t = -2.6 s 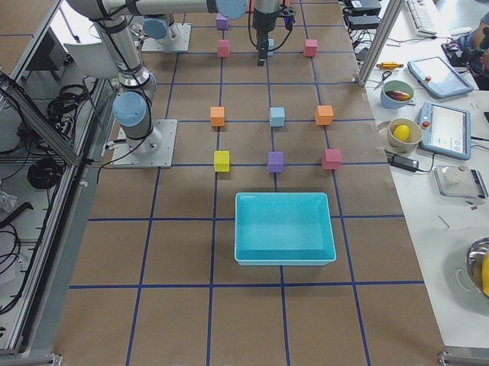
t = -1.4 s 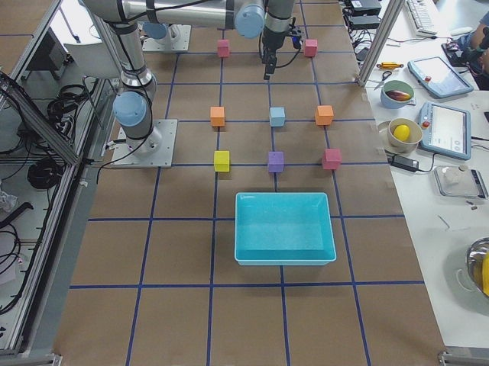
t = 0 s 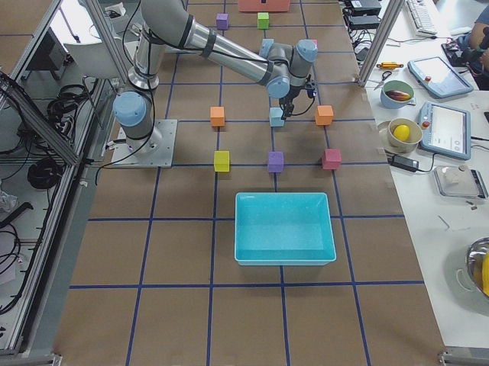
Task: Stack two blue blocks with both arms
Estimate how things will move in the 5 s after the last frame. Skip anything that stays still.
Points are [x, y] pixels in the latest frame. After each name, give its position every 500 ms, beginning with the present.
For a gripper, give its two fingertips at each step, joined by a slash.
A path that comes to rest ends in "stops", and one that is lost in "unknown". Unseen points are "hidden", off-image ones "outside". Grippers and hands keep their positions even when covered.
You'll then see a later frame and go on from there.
light blue block: [277, 117] [277, 117] [286, 105] [296, 93] [305, 82] [307, 81] [309, 81] stops
left gripper: [284, 120]/[284, 110] [278, 123]/[278, 113] [286, 111]/[286, 101] [296, 97]/[296, 89] [304, 86]/[304, 78] [306, 85]/[306, 78] [308, 84]/[308, 77] [310, 84]/[310, 76] [311, 83]/[310, 75] [312, 81]/[311, 72] [311, 79]/[310, 70]
right gripper: outside outside outside outside [268, 31]/[268, 23] [268, 37]/[268, 30] [268, 44]/[268, 36] [268, 47]/[268, 40] [269, 44]/[269, 38] [273, 39]/[273, 33] [278, 35]/[278, 29]

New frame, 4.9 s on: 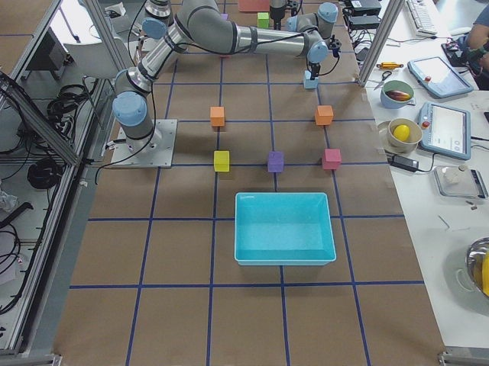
left gripper: [313, 79]/[312, 70] [304, 76]/[304, 67] [296, 73]/[296, 64] [277, 73]/[277, 64] [265, 72]/[265, 64] [264, 71]/[264, 63] [264, 69]/[264, 61] [263, 67]/[263, 60] stops
right gripper: [276, 35]/[276, 29] [288, 36]/[288, 30] [300, 38]/[300, 32] [310, 54]/[309, 47] [315, 65]/[314, 58] [314, 69]/[314, 61] [314, 72]/[313, 64] [315, 57]/[314, 49] [315, 36]/[315, 28] outside outside

